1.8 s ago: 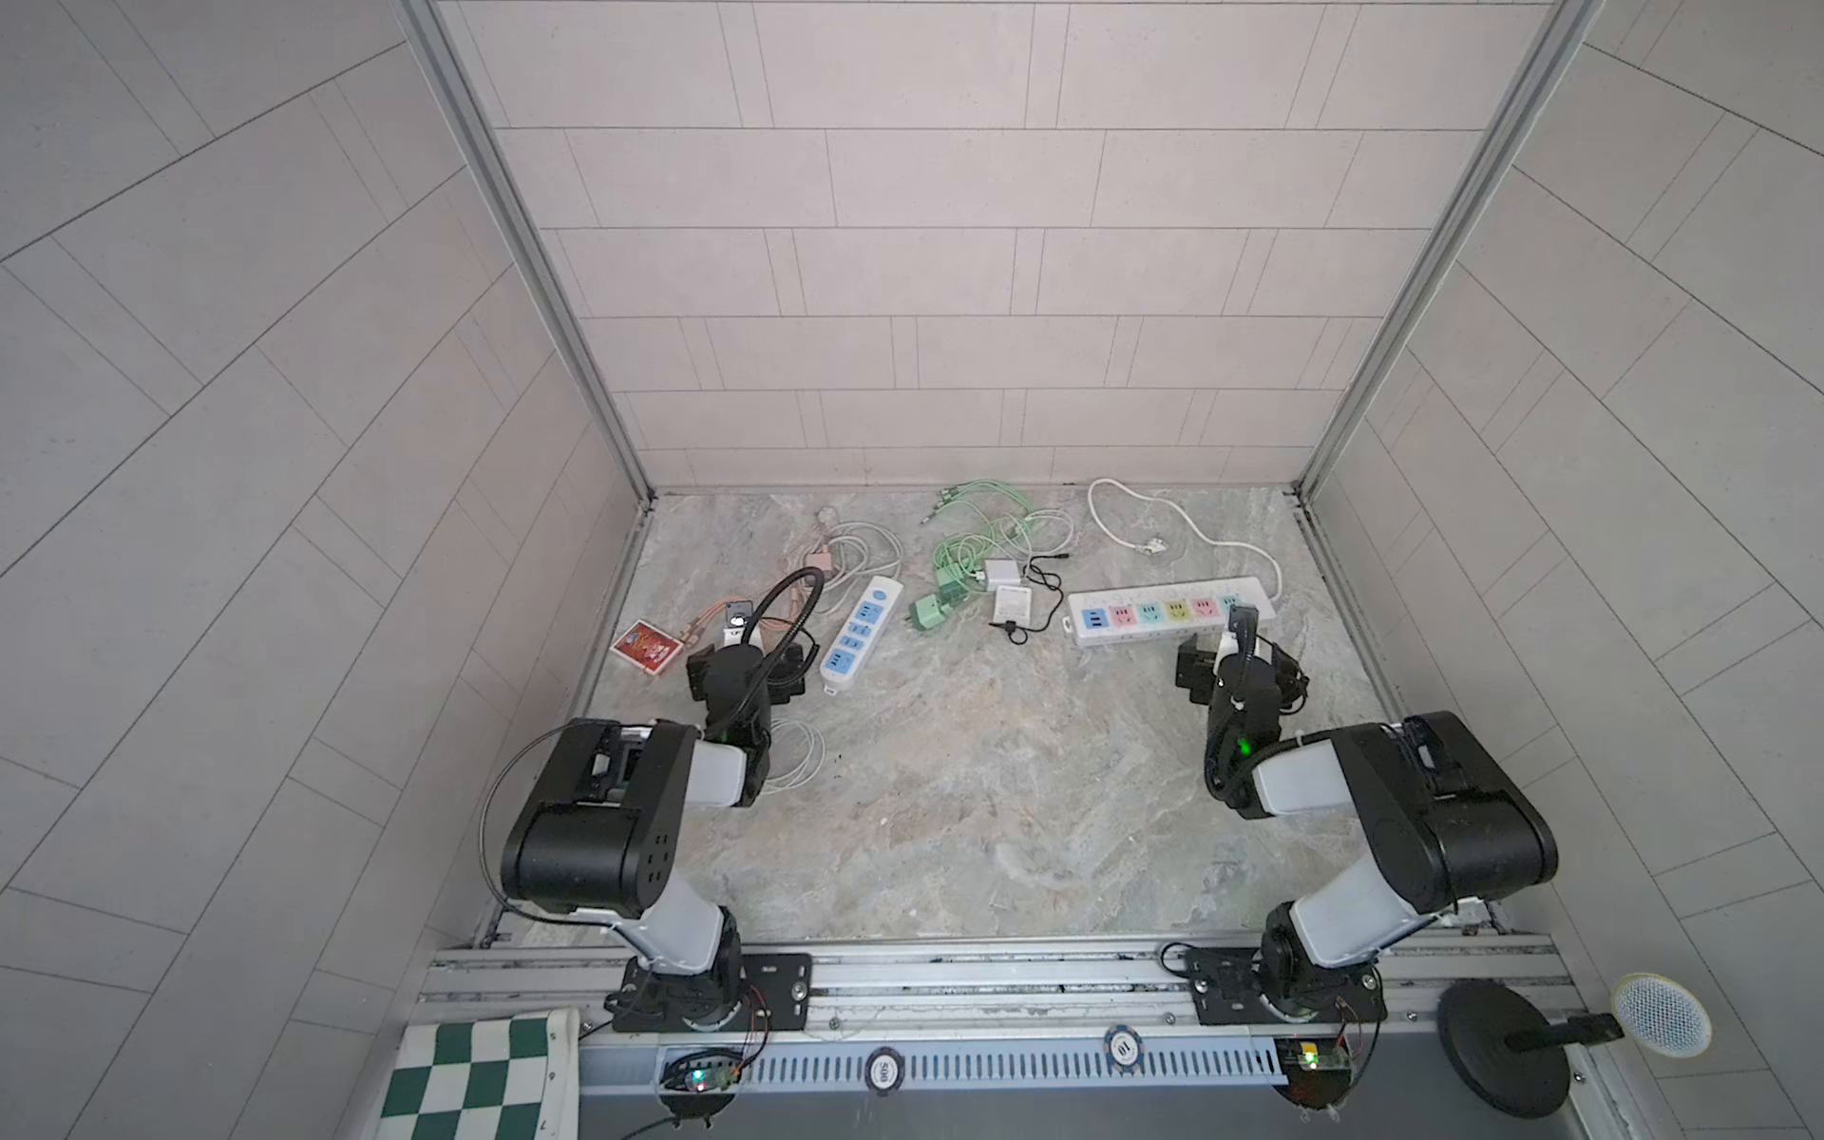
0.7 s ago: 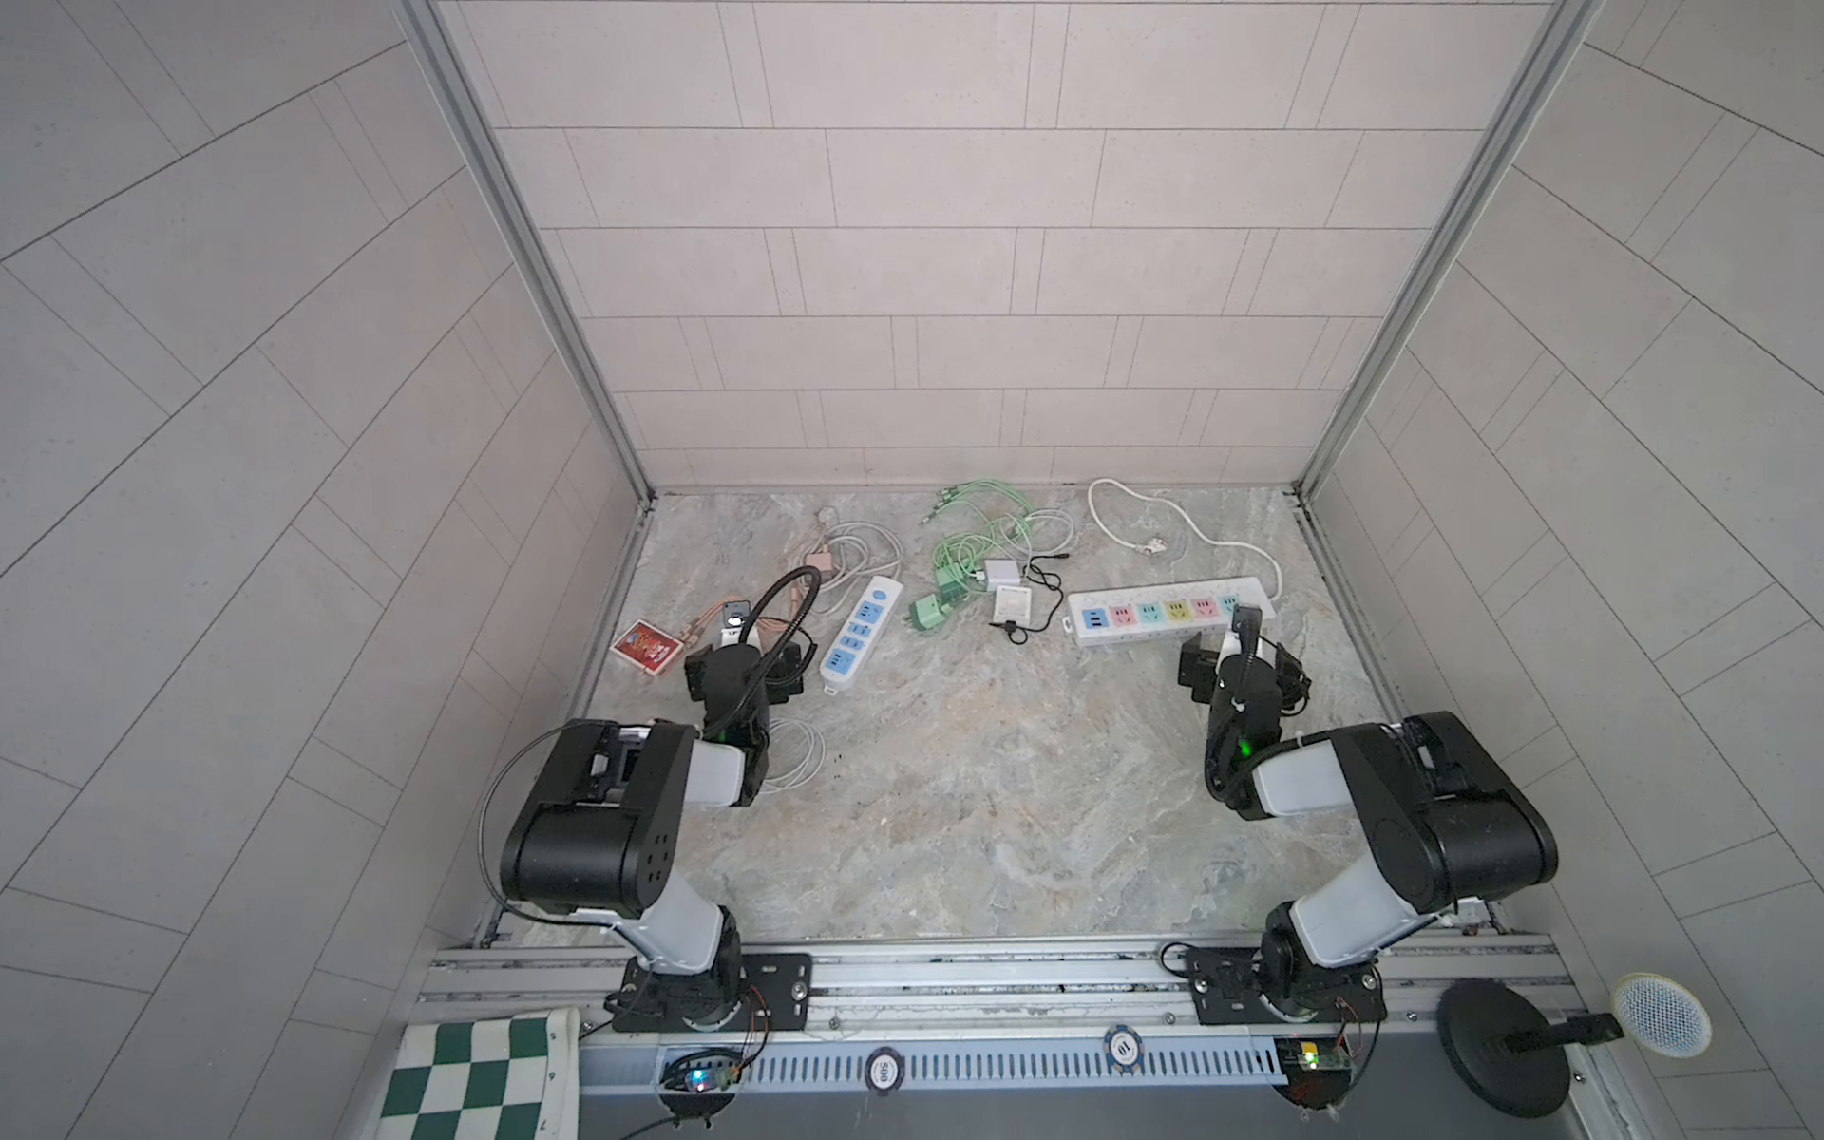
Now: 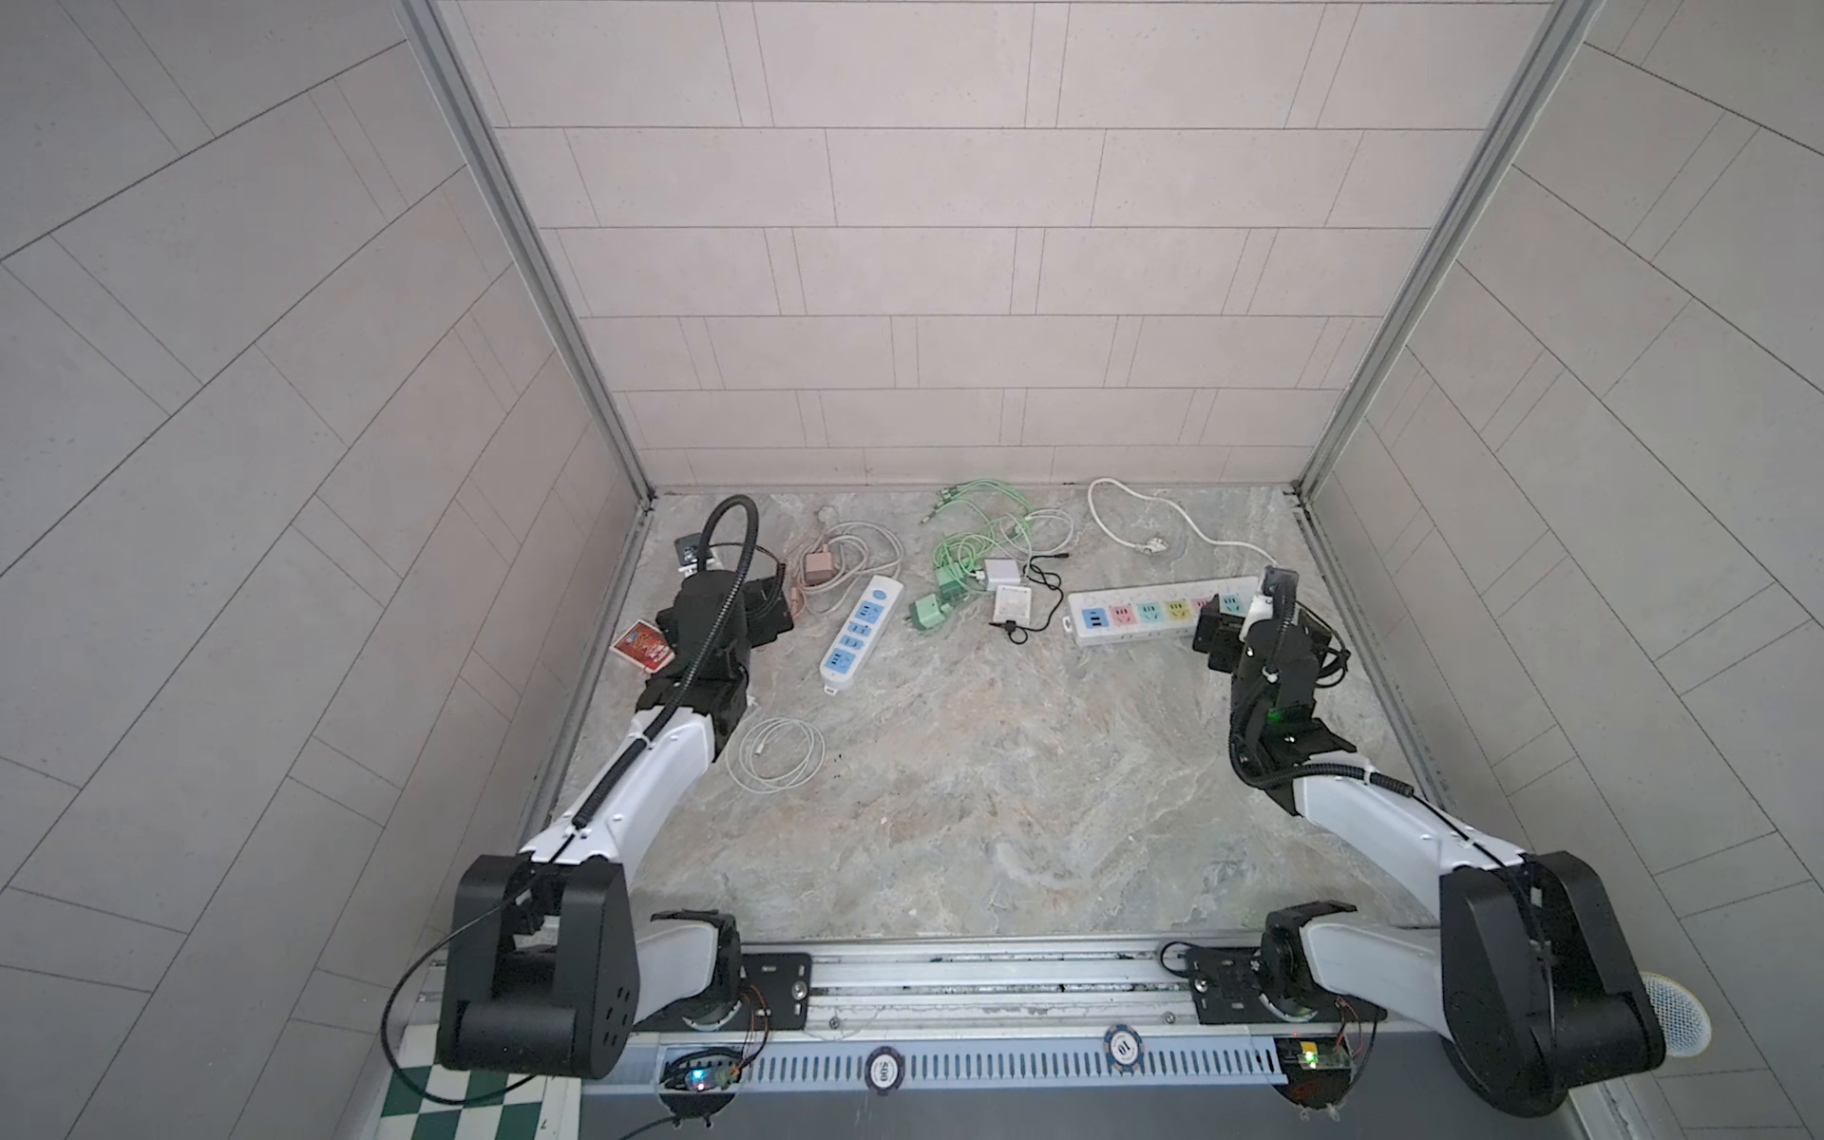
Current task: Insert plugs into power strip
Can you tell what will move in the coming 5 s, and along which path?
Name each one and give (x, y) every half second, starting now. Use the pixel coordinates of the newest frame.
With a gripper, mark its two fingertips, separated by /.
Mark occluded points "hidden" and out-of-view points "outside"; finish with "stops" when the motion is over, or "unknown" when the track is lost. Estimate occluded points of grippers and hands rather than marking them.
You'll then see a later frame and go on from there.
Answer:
long white power strip with coloured sockets: (1168, 610) (1168, 610) (1168, 610) (1168, 610) (1168, 610) (1170, 627) (1177, 662) (1182, 690) (1171, 697) (1088, 720) (1080, 710)
left gripper: (724, 601)/(770, 601) (754, 619)/(796, 623) (776, 631)/(816, 637) (782, 641)/(822, 649) (786, 655)/(826, 663) (798, 658)/(838, 669) (821, 662)/(859, 677) (840, 667)/(878, 687) (839, 666)/(876, 686) (852, 651)/(889, 668) (896, 623)/(931, 640)
right gripper: (1214, 618)/(1260, 618) (1178, 597)/(1215, 587) (1144, 580)/(1175, 564) (1127, 575)/(1158, 562) (1123, 573)/(1154, 563) (1132, 599)/(1166, 589) (1145, 649)/(1181, 645) (1154, 685)/(1194, 688) (1140, 700)/(1183, 703) (1060, 725)/(1101, 730) (1100, 666)/(1123, 652)

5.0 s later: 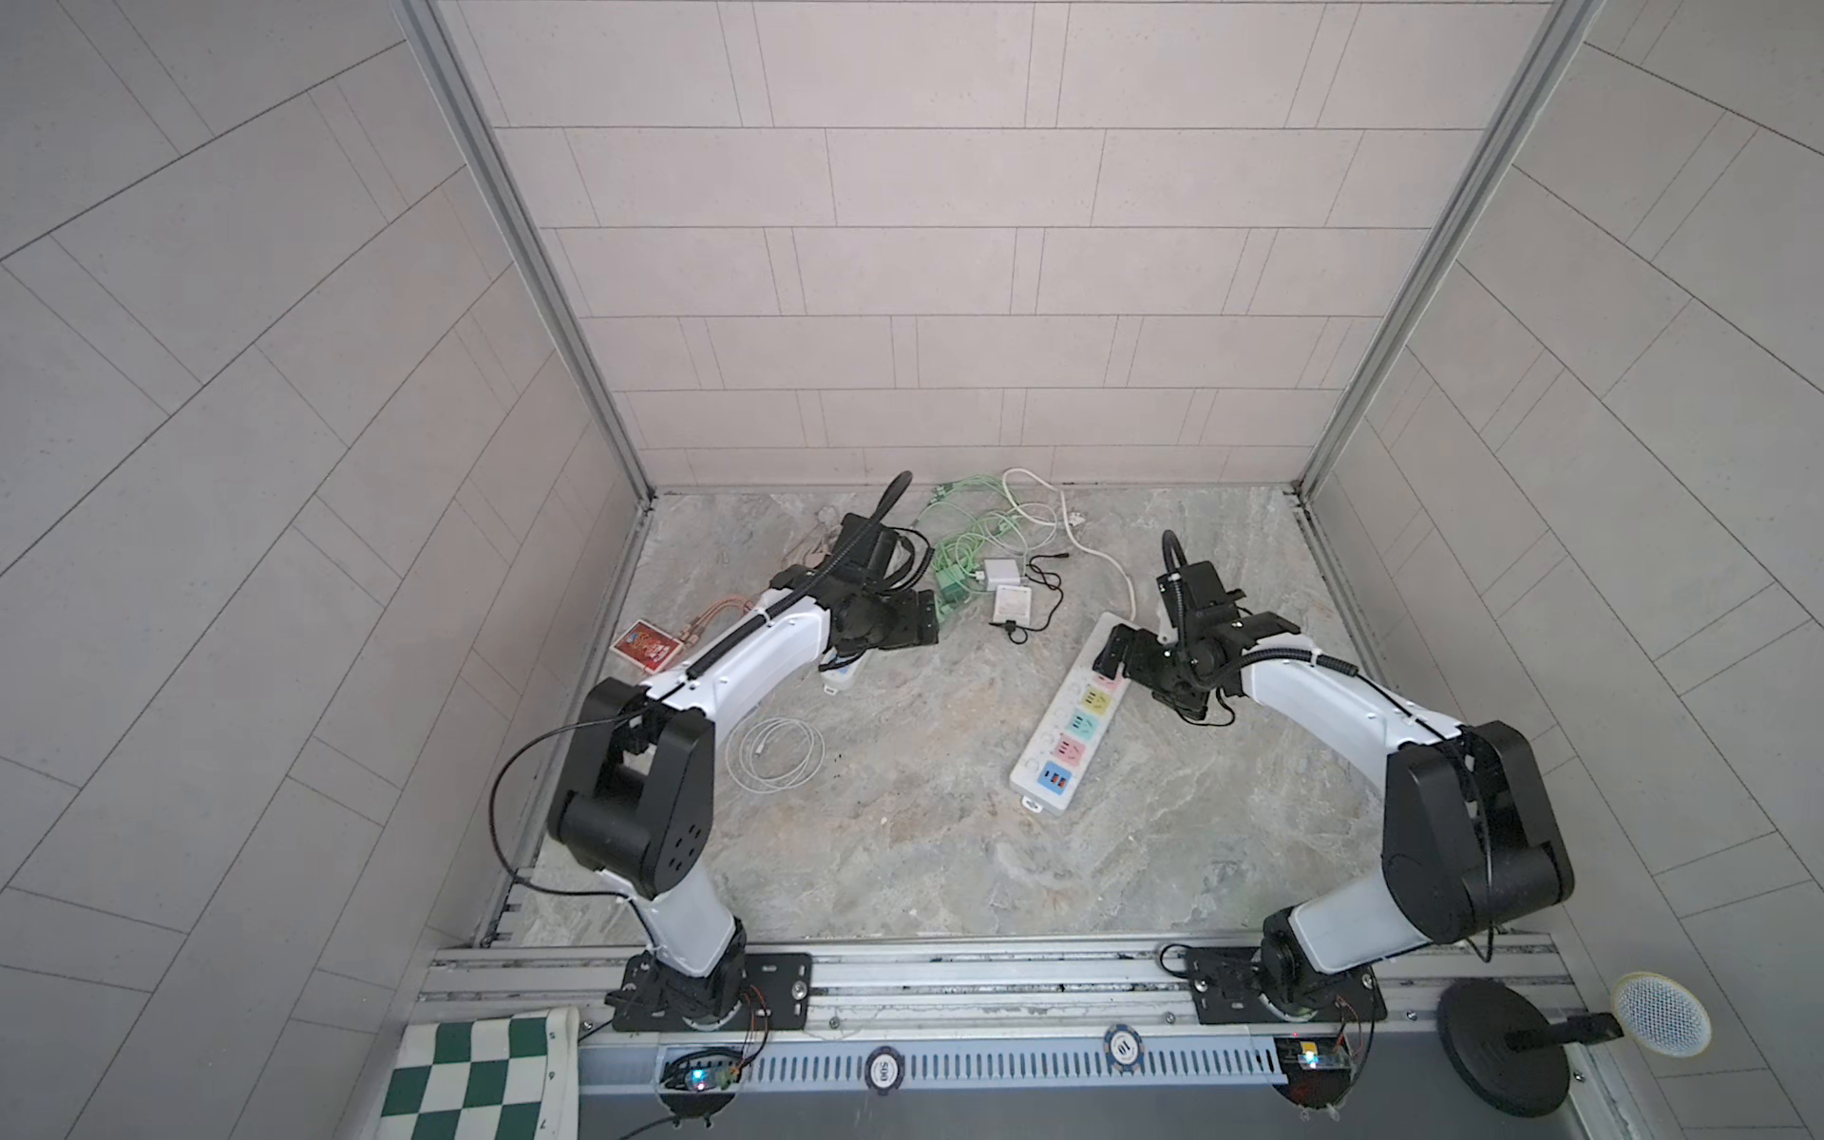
left gripper: (892, 624)/(926, 641) (959, 612)/(993, 629) (983, 604)/(1020, 620) (995, 598)/(1035, 613) (990, 598)/(1030, 610) (979, 596)/(1017, 608) (972, 595)/(1010, 606) (969, 593)/(1006, 604) (964, 598)/(1001, 612) (955, 617)/(990, 630) (950, 638)/(983, 650)
right gripper: (1097, 667)/(1120, 653) (1138, 655)/(1158, 636) (1144, 657)/(1164, 637) (1143, 661)/(1163, 641) (1141, 661)/(1160, 641) (1130, 661)/(1152, 641) (1124, 663)/(1146, 644) (1120, 667)/(1143, 647) (1120, 667)/(1143, 647) (1110, 670)/(1133, 650) (1077, 674)/(1101, 655)

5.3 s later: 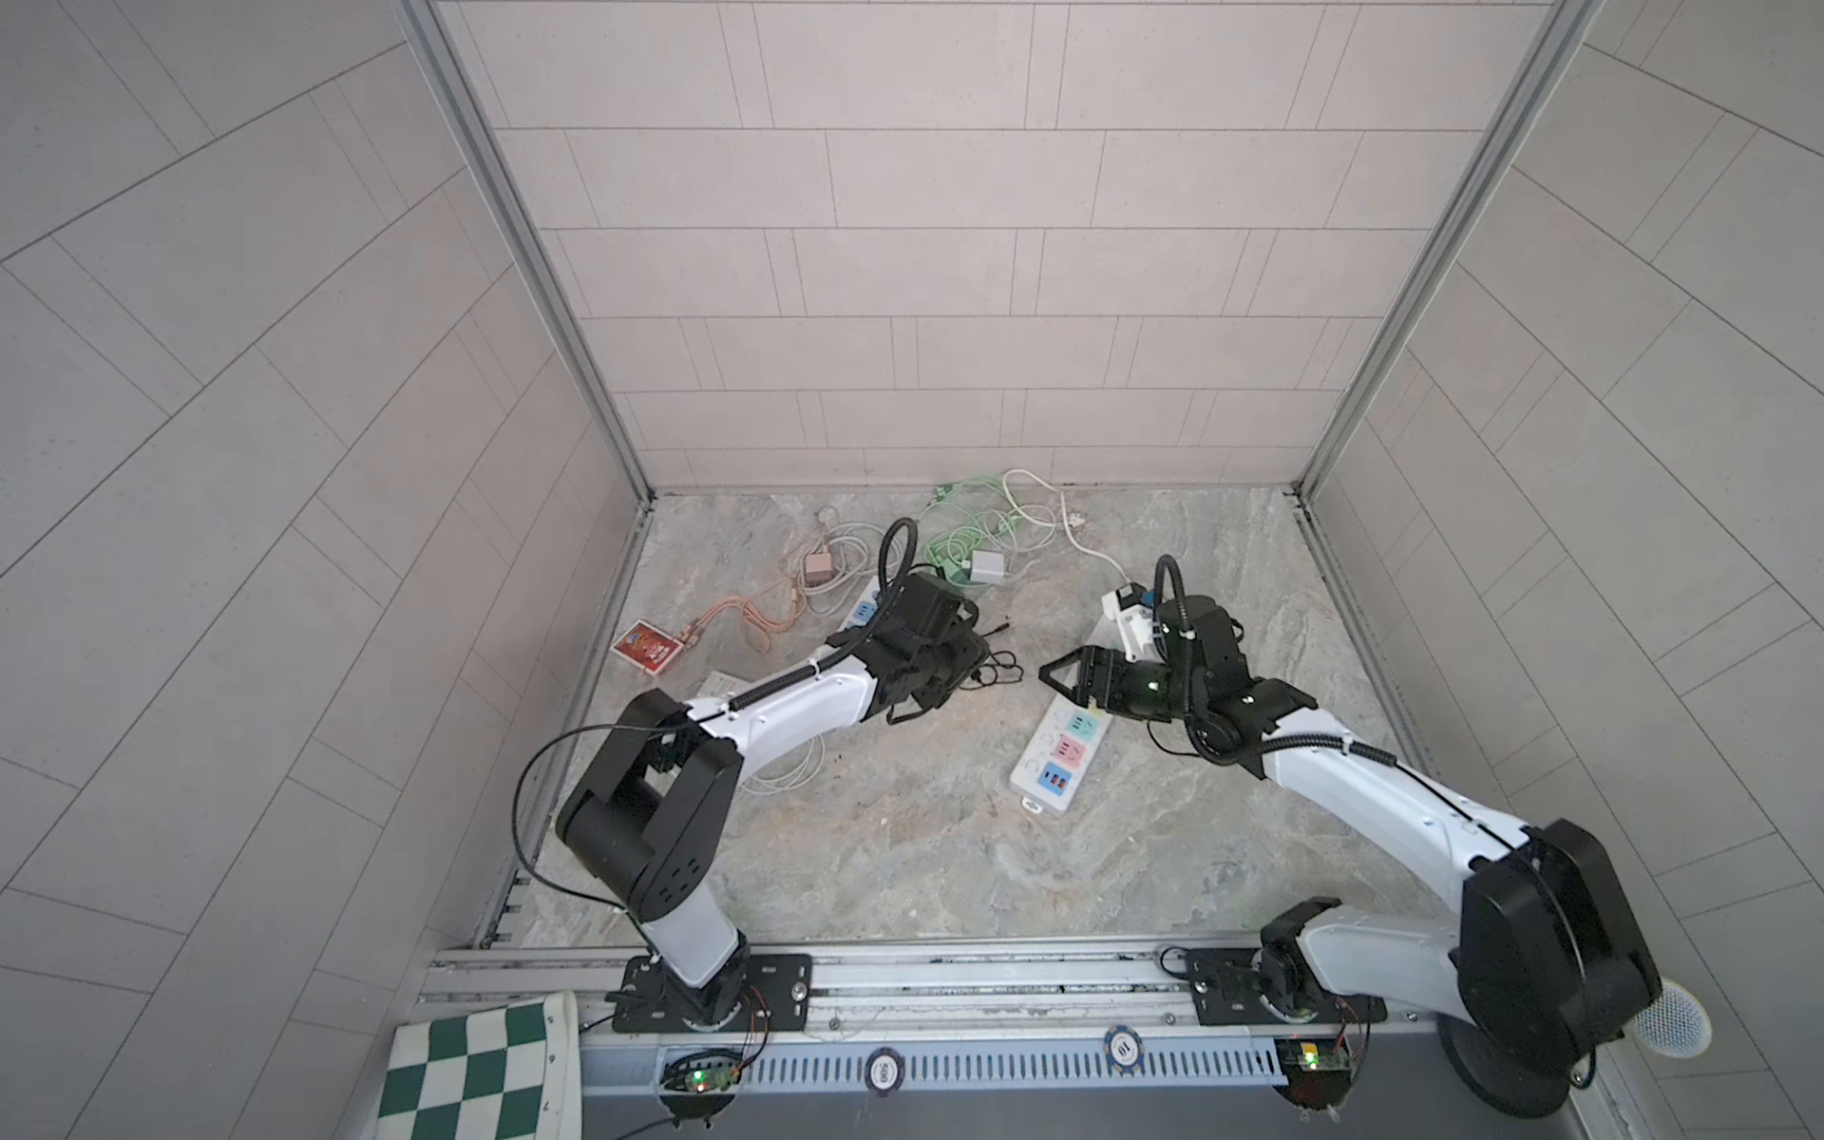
white adapter with black cable: hidden hidden hidden hidden hidden (1030, 612) (1138, 563) (1145, 610) (1163, 646) (1161, 657) (1160, 668)
left gripper: (952, 650)/(983, 664) (972, 644)/(998, 661) (980, 636)/(1003, 655) (992, 625)/(1002, 653) (1003, 615)/(1001, 651) (1008, 609)/(993, 650) (974, 625)/(953, 658) (898, 667)/(907, 695) (874, 679)/(888, 707) stops
right gripper: (1037, 675)/(1063, 658) (995, 658)/(1017, 641) (986, 658)/(1003, 638) (992, 652)/(1007, 632) (998, 646)/(1011, 626) (1028, 628)/(1041, 608) (1130, 581)/(1147, 564) (1138, 622)/(1155, 604) (1153, 660)/(1171, 641) (1146, 669)/(1171, 653) (1140, 678)/(1171, 665)

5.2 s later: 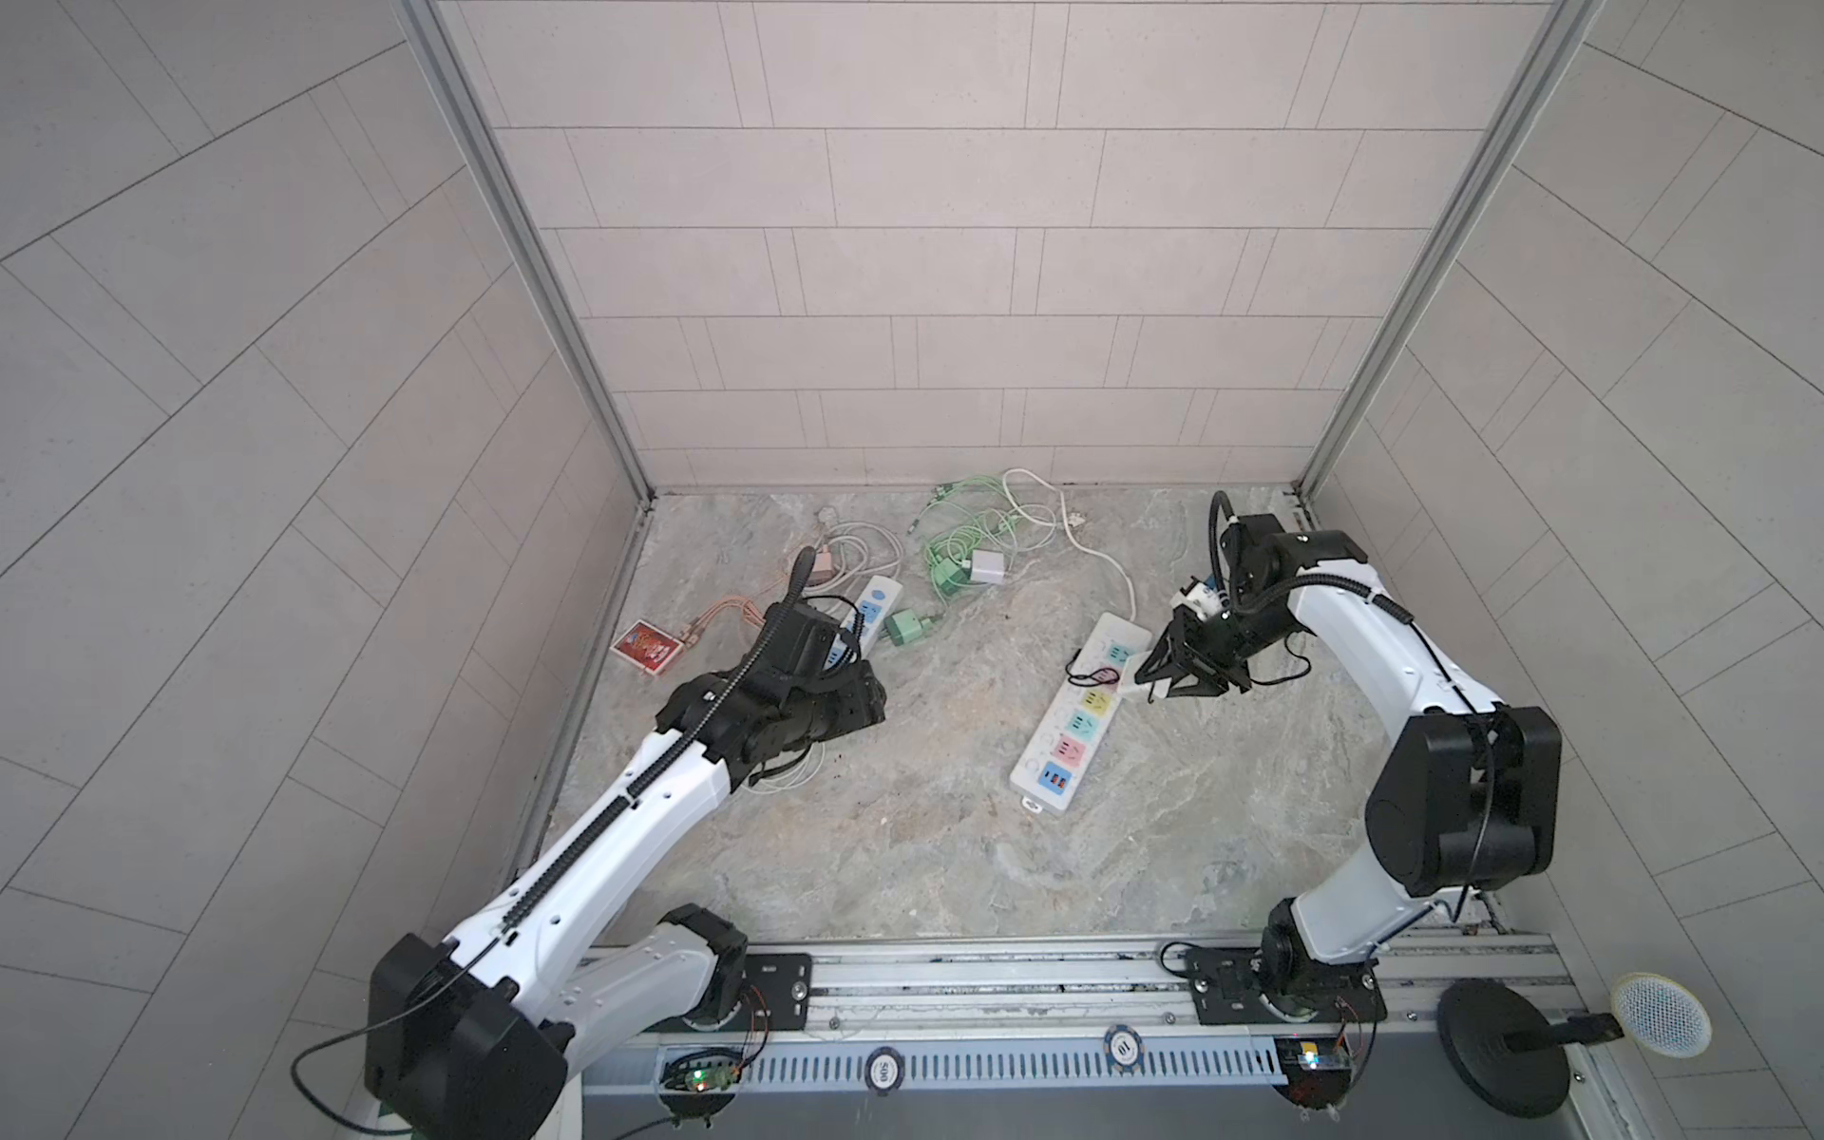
white adapter with black cable: (1160, 673) (1232, 672) (1194, 681) (1147, 684) (1135, 684) (1123, 684) (1132, 684) (1168, 692) (1174, 630) (1160, 581) (1163, 613)
left gripper: (863, 687)/(878, 715) (863, 687)/(878, 715) (858, 698)/(872, 729) (850, 717)/(864, 748) (853, 720)/(867, 752) (855, 724)/(869, 755) (886, 707)/(901, 735) (909, 695)/(921, 721) (932, 687)/(940, 712) stops
right gripper: (1137, 681)/(1171, 670) (1208, 679)/(1247, 675) (1176, 684)/(1210, 687) (1130, 685)/(1161, 690) (1118, 687)/(1151, 690) (1106, 690)/(1140, 690) (1117, 693)/(1151, 684) (1151, 701)/(1186, 692) (1154, 635)/(1188, 638) (1143, 584)/(1174, 590) (1146, 616)/(1177, 621)

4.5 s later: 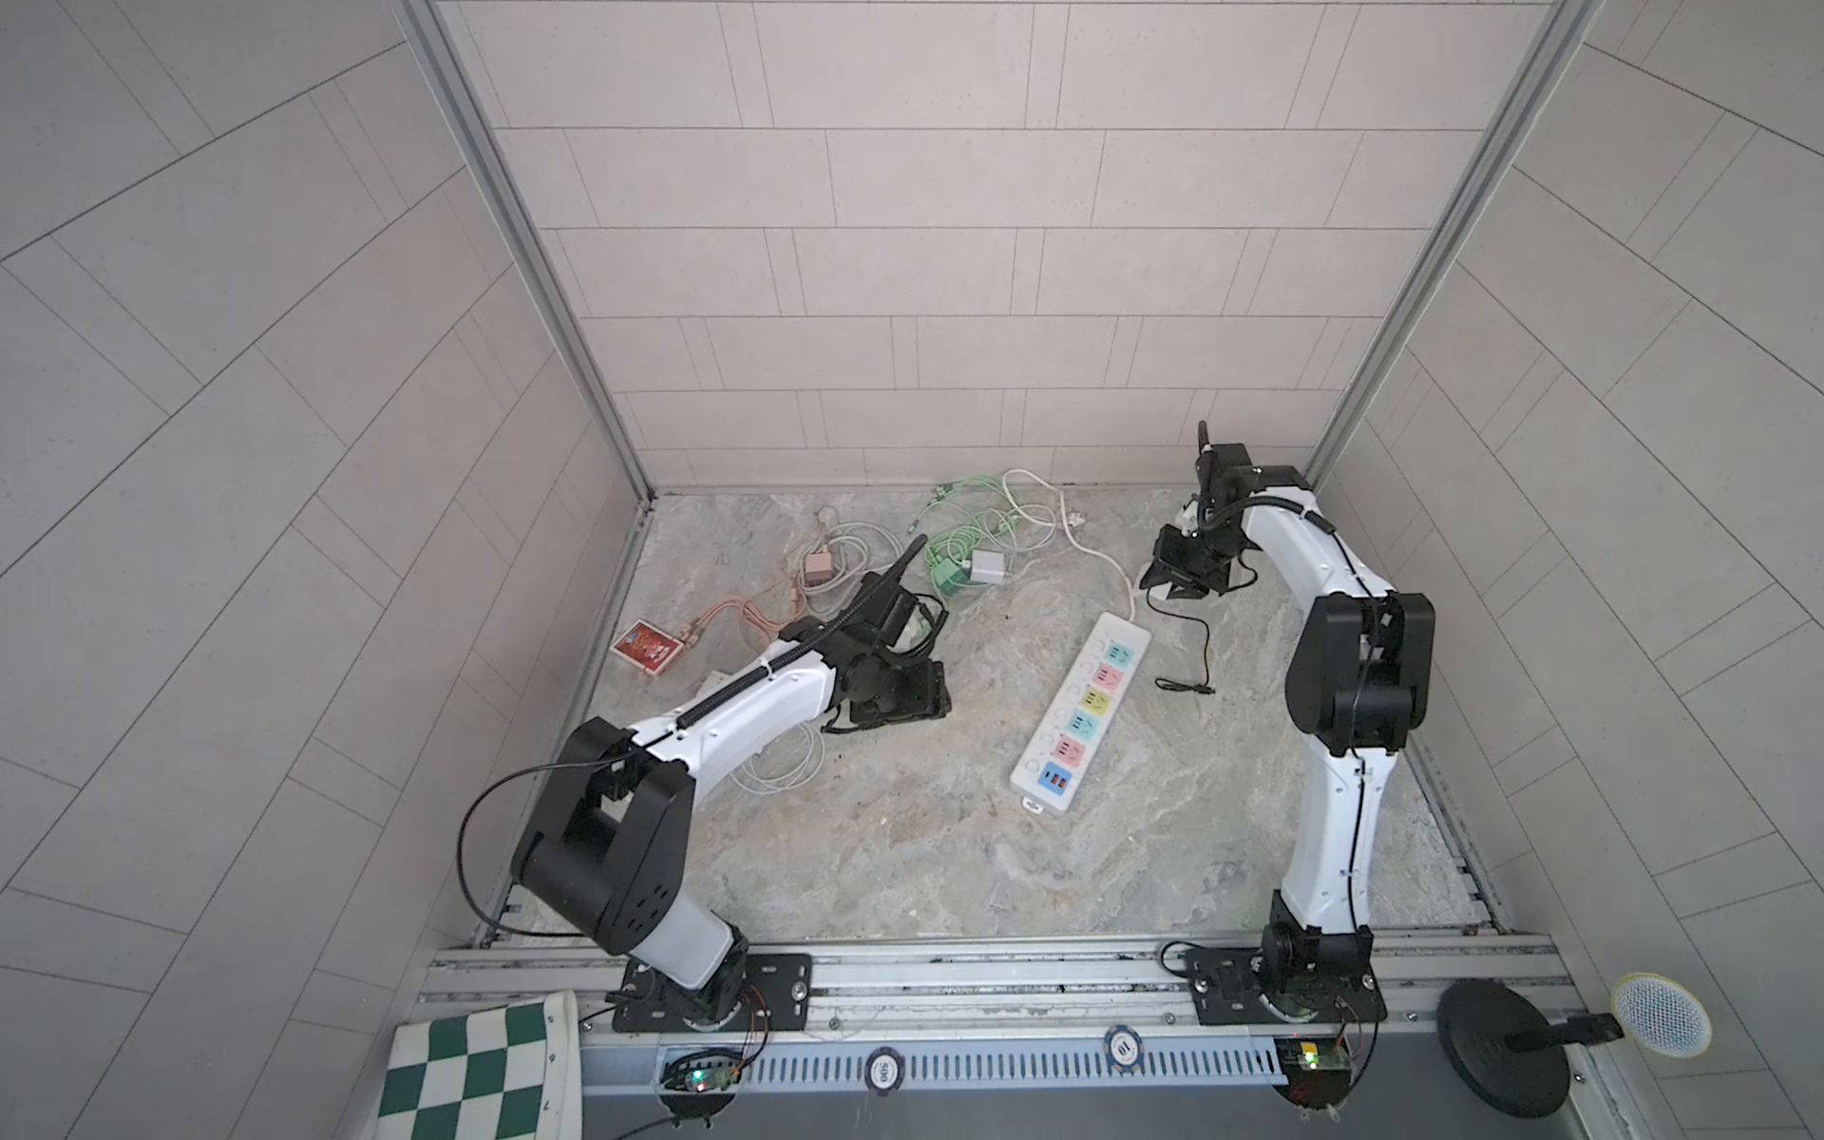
long white power strip with coloured sockets: (1080, 710) (1080, 710) (1035, 759) (1020, 775) stops
white adapter with black cable: (1160, 581) (1163, 613) (1156, 683) (1122, 712) (1088, 728) (1080, 742) (1085, 734) (1096, 728) stops
left gripper: (932, 687)/(940, 712) (932, 687)/(940, 712) (928, 683)/(936, 708) (898, 692)/(908, 719) (870, 717)/(881, 747) (854, 731)/(865, 763) stops
right gripper: (1143, 584)/(1174, 590) (1146, 616)/(1177, 621) (1137, 690)/(1173, 688) (1104, 721)/(1139, 710) (1079, 740)/(1104, 719) (1072, 757)/(1094, 731) (1074, 748)/(1099, 723) (1084, 742)/(1110, 716) stops

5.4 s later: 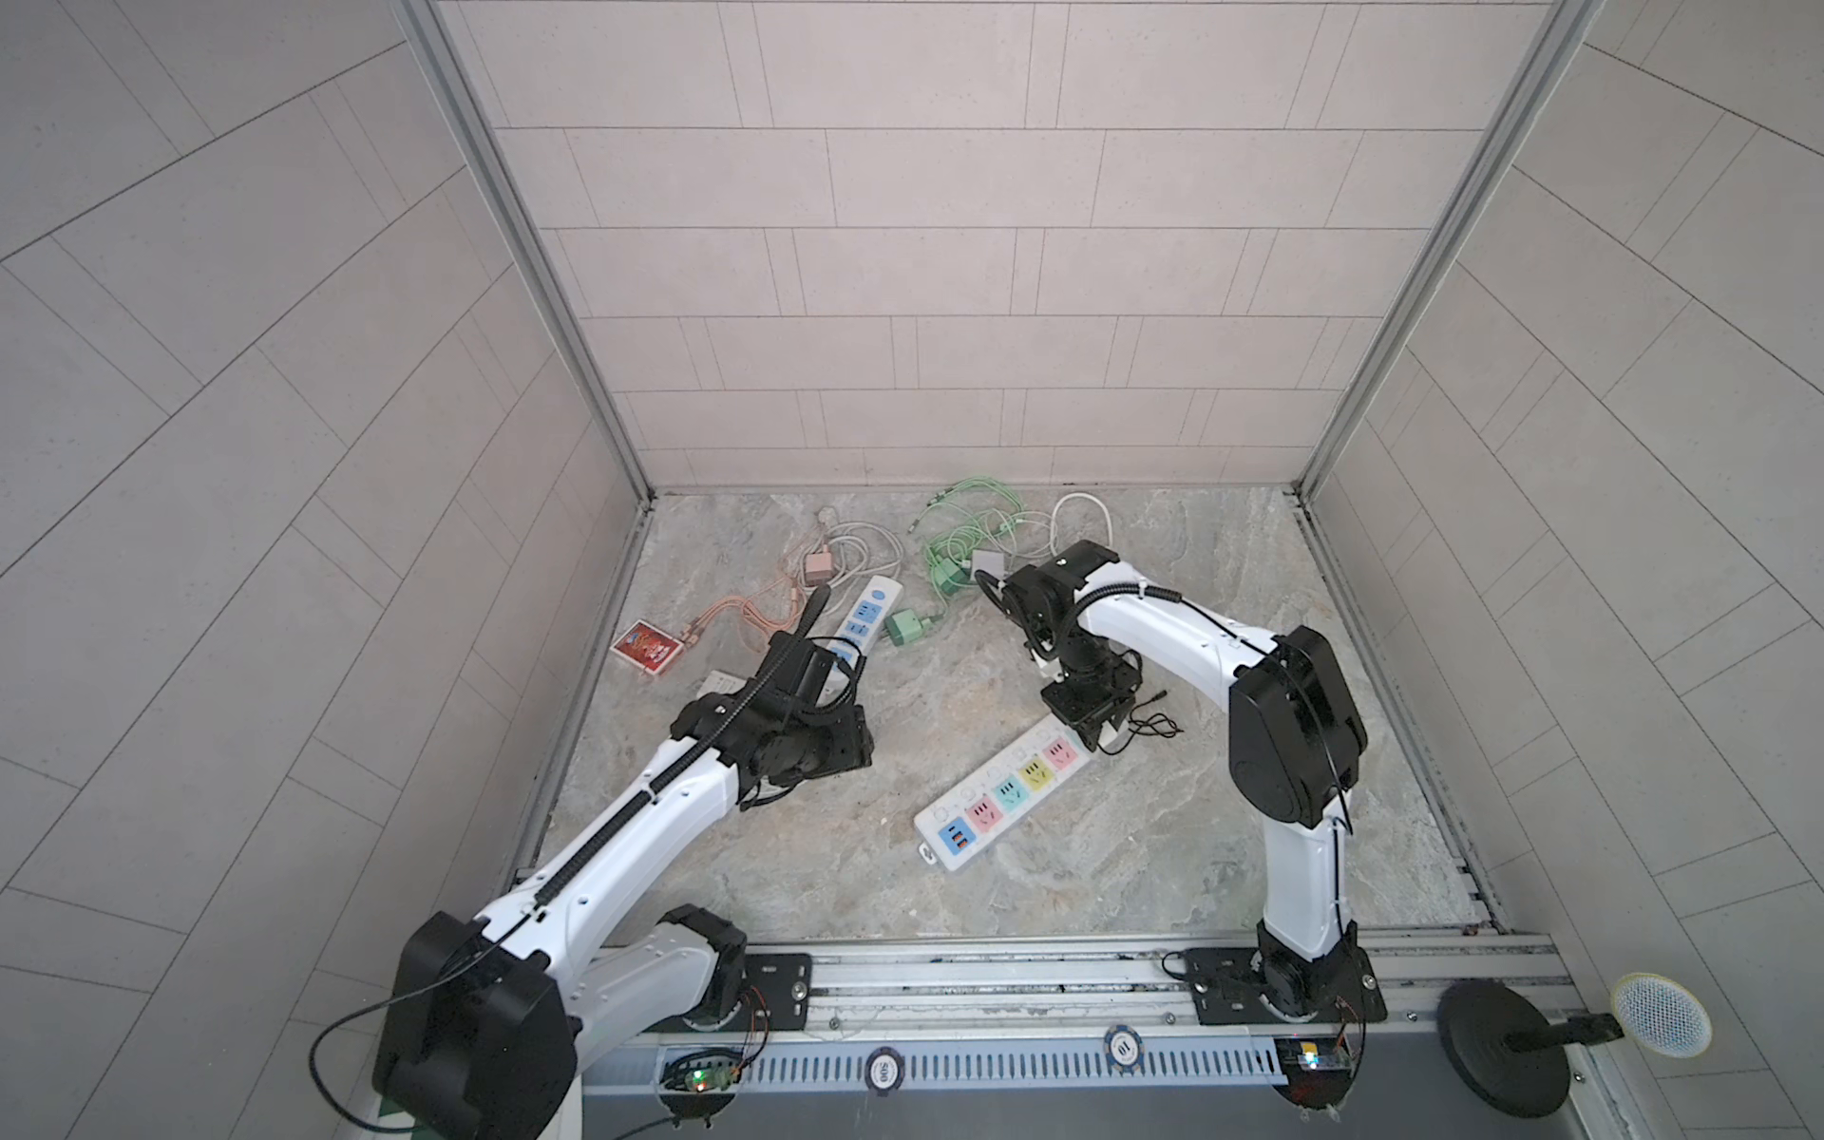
long white power strip with coloured sockets: (1020, 775) (1020, 775) (1019, 774) (1013, 768) (1007, 762) (991, 746) (979, 734) (976, 731) stops
white adapter with black cable: (1097, 724) (1097, 724) (1096, 723) (1090, 717) (1084, 711) (1068, 693) (1056, 680) stops
right gripper: (1086, 738)/(1112, 712) (1086, 738)/(1112, 712) (1085, 737)/(1110, 712) (1079, 731)/(1104, 707) (1073, 725)/(1099, 702) (1057, 708)/(1083, 685) (1045, 694)/(1071, 672) (1041, 692)/(1067, 668) (1032, 687)/(1060, 661) stops

